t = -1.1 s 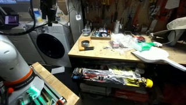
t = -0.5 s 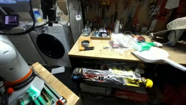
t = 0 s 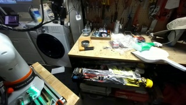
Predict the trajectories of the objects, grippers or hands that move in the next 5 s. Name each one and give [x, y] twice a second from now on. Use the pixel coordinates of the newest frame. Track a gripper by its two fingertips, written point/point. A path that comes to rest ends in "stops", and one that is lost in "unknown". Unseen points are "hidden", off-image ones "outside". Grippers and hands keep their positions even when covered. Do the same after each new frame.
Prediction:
gripper: [63, 25]/[57, 21] [76, 28]/[69, 27] [83, 33]/[75, 31] [84, 32]/[75, 31] [87, 33]/[79, 32] [86, 38]/[82, 37] [87, 40]/[84, 39] [87, 42]/[84, 42] [87, 43]/[85, 43] stops

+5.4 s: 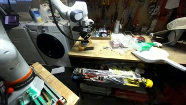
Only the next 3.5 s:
small dark green tool: [85, 42] [87, 43] [89, 43] [93, 46] [96, 47] [97, 48] stops
gripper: [86, 42]/[86, 42] [87, 40]/[86, 39] [92, 43]/[91, 42] [95, 45]/[95, 44] [98, 46]/[98, 45] [100, 48]/[99, 47] [101, 47]/[98, 46] [99, 45]/[93, 42]

